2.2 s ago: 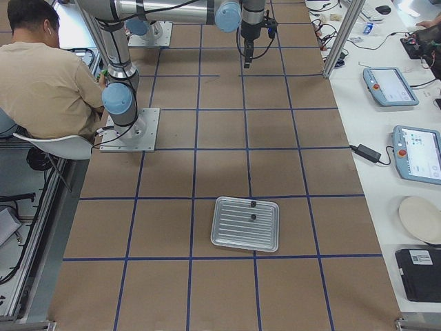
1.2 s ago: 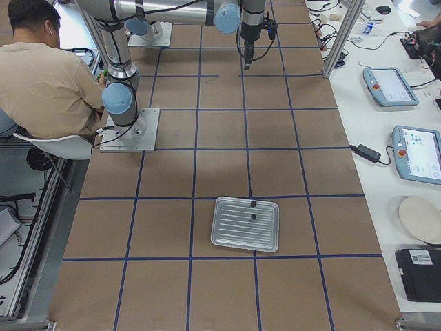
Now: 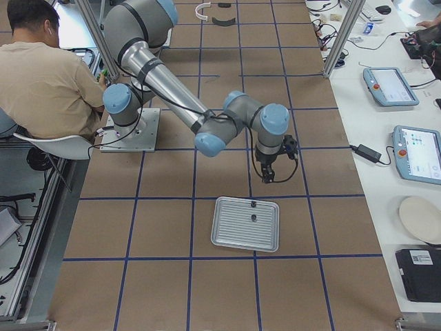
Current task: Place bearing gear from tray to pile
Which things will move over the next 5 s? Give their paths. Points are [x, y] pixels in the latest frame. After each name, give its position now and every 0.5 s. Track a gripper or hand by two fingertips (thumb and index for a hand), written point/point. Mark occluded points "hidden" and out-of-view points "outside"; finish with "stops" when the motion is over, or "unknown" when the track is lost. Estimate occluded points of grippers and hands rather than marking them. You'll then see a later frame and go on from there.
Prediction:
small black bearing gear: [254, 217] hidden hidden hidden hidden hidden hidden [269, 114] [259, 98] [240, 69] [234, 67]
robot's right gripper: [259, 164]/[265, 184] [254, 196]/[261, 216] [249, 204]/[259, 224] [248, 206]/[258, 224] [248, 208]/[255, 222] [251, 213]/[253, 218] [266, 187]/[268, 192] [272, 133]/[273, 138] [261, 88]/[261, 92] [242, 64]/[241, 67] [237, 61]/[234, 68]

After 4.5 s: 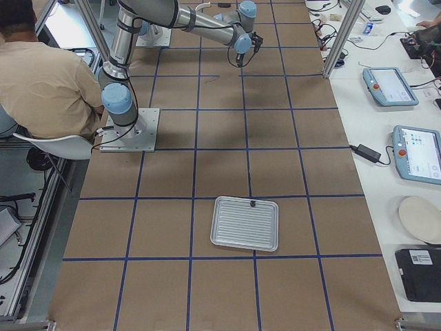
green-handled reacher tool: hidden hidden [96, 74] [98, 76] [102, 78] [95, 76] [67, 63] [39, 51] [18, 42] [16, 43] [13, 44]
human hand on the left: outside outside [92, 85]/[98, 82] [94, 86]/[99, 84] [95, 88]/[101, 86] [90, 86]/[95, 83] [69, 73]/[73, 69] [48, 61]/[50, 54] [31, 52]/[32, 44] [26, 51]/[25, 42] [20, 51]/[18, 41]
robot's right gripper: [240, 64]/[239, 66] [238, 61]/[235, 68] [260, 80]/[260, 93] [260, 124]/[267, 140] [244, 170]/[257, 186] [244, 195]/[262, 206] [247, 199]/[266, 204] [246, 200]/[265, 204] [246, 200]/[265, 205] stops

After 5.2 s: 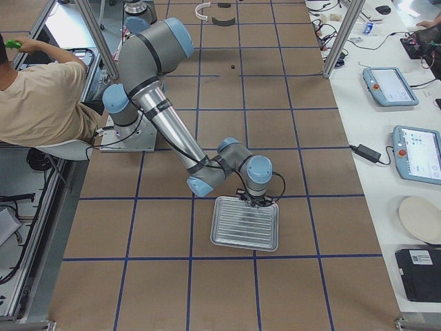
small black bearing gear: [253, 204] [253, 204] [253, 202] [258, 168] [252, 133] [241, 100] [230, 74] [222, 72] stops
green-handled reacher tool: [12, 44] [22, 55] [23, 56] [24, 59] [26, 60] [28, 61] [29, 61] [29, 61] [30, 60] [30, 58] [22, 52]
human hand on the left: [18, 50]/[14, 40] [37, 59]/[36, 51] [39, 61]/[38, 54] [41, 64]/[41, 57] [42, 66]/[43, 59] [43, 67]/[43, 59] [43, 68]/[44, 60] [42, 67]/[43, 59] [44, 66]/[46, 59] [43, 64]/[45, 56] [28, 55]/[30, 48]
robot's right gripper: [248, 204]/[259, 206] [250, 205]/[255, 207] [249, 204]/[255, 206] [256, 172]/[261, 175] [257, 120]/[260, 123] [246, 85]/[246, 89] [228, 71]/[228, 74] [223, 68]/[222, 72] [236, 65]/[236, 76] [248, 65]/[250, 79] [239, 47]/[242, 61]

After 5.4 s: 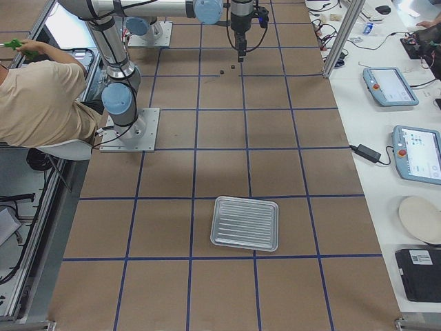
green-handled reacher tool: [17, 47] hidden hidden hidden [21, 36] [22, 33] [25, 27] [28, 22] [28, 19] [25, 17] [23, 16]
human hand on the left: [17, 49]/[19, 41] outside outside outside [21, 39]/[22, 31] [25, 35]/[26, 27] [30, 28]/[33, 21] [36, 21]/[40, 14] [36, 18]/[40, 12] [31, 18]/[35, 11] [26, 18]/[30, 11]
robot's left gripper: outside/[238, 4] [238, 0]/[238, 9] [237, 22]/[239, 31] [233, 40]/[237, 49] [235, 50]/[240, 59] [234, 58]/[238, 68] [234, 60]/[237, 70] [233, 62]/[236, 72] [234, 64]/[235, 71] [234, 65]/[235, 71] [235, 65]/[236, 68]

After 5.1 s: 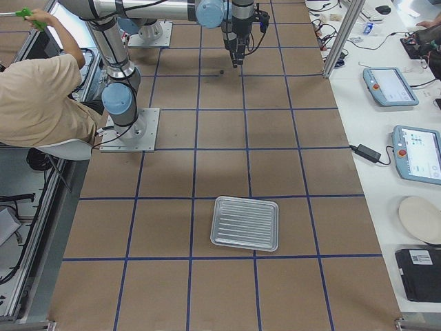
green-handled reacher tool: [22, 16] hidden hidden hidden hidden [4, 25] [2, 21] hidden hidden hidden hidden
human hand on the left: [25, 18]/[29, 11] outside outside outside outside [3, 29]/[0, 19] [1, 26]/[0, 16] outside outside outside outside
robot's left gripper: [236, 64]/[236, 66] [240, 43]/[240, 46] [236, 15]/[236, 18] outside outside [223, 1]/[222, 3] [220, 3]/[219, 5] outside/[218, 3] outside/[218, 5] [218, 15]/[220, 23] [220, 43]/[225, 52]

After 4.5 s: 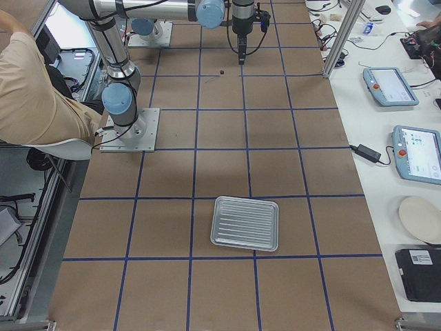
robot's left gripper: [218, 17]/[220, 25] [221, 45]/[225, 54] [220, 61]/[225, 69] [221, 65]/[225, 73] [223, 69]/[224, 72] [229, 55]/[230, 57] [227, 17]/[227, 21] outside [218, 4]/[217, 6] [220, 11]/[219, 13] [223, 7]/[222, 9]

